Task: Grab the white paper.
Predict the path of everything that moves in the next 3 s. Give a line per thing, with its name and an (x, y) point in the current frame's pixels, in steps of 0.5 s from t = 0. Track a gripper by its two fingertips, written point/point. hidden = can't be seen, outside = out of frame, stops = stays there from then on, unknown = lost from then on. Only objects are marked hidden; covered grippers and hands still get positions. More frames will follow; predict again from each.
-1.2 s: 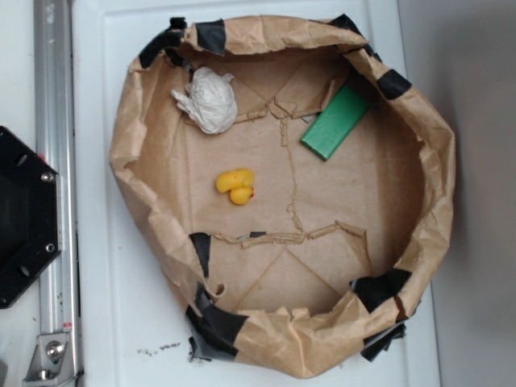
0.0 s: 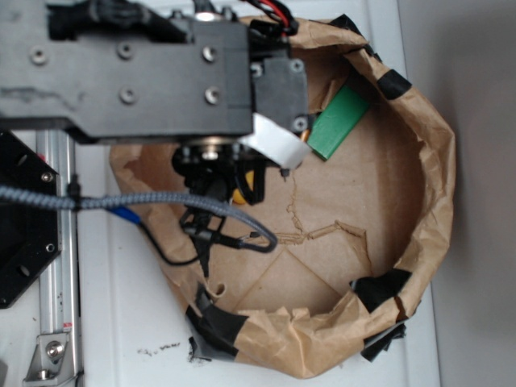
crumpled white paper: hidden hidden hidden hidden hidden (222, 126) (244, 166)
black robot gripper: (216, 198)/(242, 81) (211, 192)/(239, 78) (184, 163)/(227, 65) (181, 153)/(230, 59) (197, 142)/(233, 72) (212, 147)/(229, 105) (233, 192)/(246, 139)

